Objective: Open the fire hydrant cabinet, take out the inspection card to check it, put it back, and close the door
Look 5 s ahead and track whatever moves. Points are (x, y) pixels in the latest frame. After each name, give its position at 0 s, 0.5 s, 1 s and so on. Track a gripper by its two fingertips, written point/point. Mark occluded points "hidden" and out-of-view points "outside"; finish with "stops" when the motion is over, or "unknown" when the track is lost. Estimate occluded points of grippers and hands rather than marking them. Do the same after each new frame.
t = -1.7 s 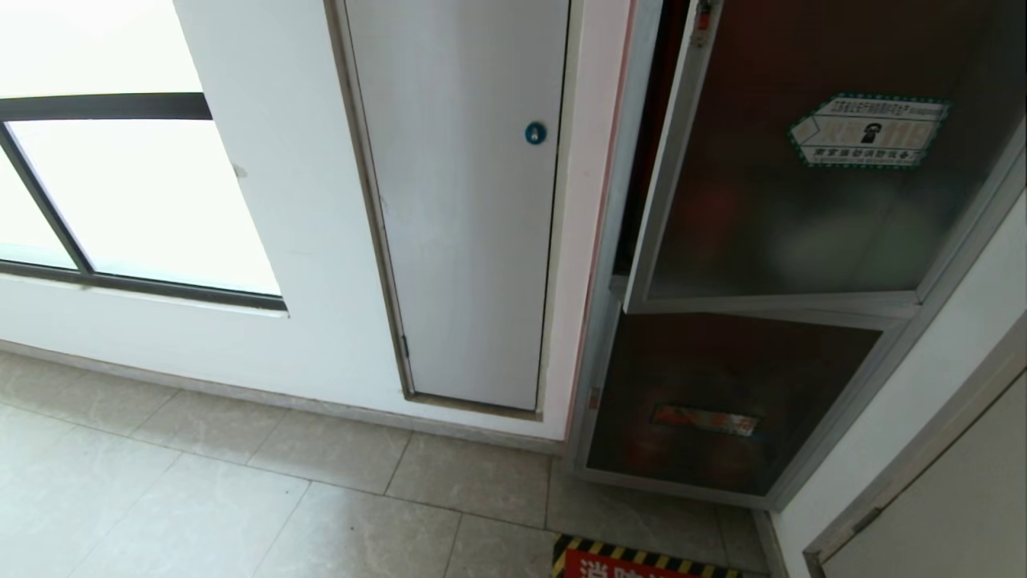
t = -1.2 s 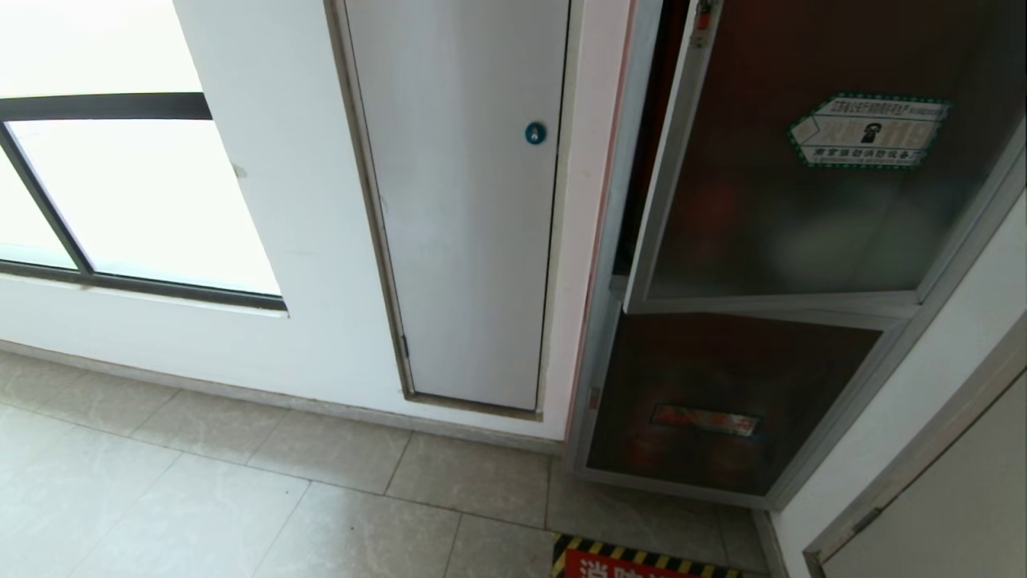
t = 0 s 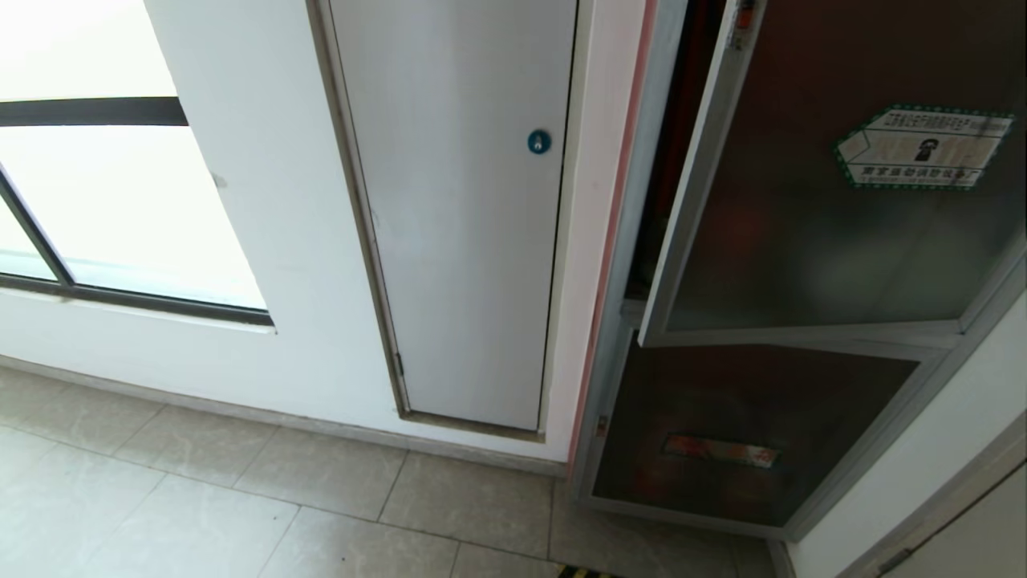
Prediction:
metal-framed glass cabinet door: (858, 157) (879, 216) (899, 274) (921, 353) (949, 484) (960, 507) (960, 507) (960, 507) (959, 506) (956, 500) (939, 431)
robot's right gripper: outside outside outside outside outside outside outside outside outside outside (1014, 324)/(1015, 323)

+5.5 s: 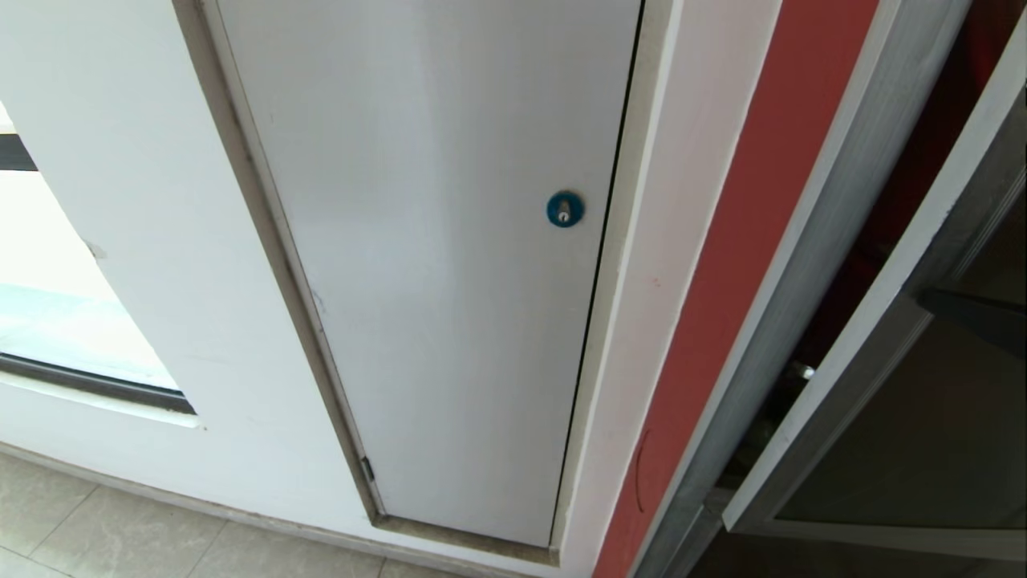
metal-framed glass cabinet door: (927, 360) (918, 333) (911, 321) stops
robot's right gripper: (937, 285)/(938, 284) (885, 272)/(886, 272) (867, 256)/(868, 255) (856, 239)/(857, 239) (854, 237)/(855, 237) (867, 245)/(868, 245) (890, 256)/(891, 256) (913, 269)/(914, 269) (927, 295)/(928, 294) (985, 271)/(986, 270) outside

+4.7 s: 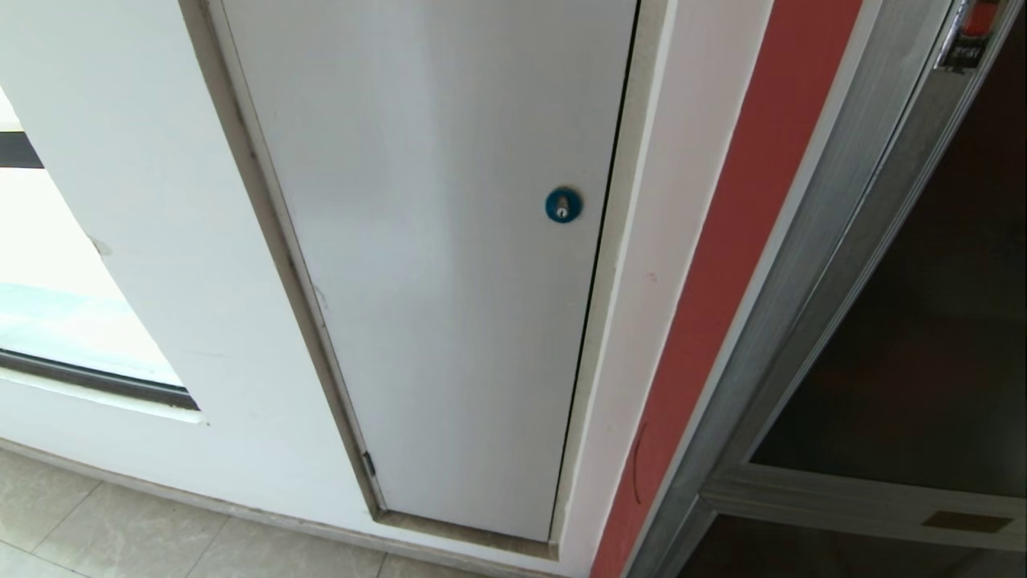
robot's right gripper: outside outside outside outside outside outside outside outside outside (978, 14)/(979, 14) (993, 6)/(994, 6)

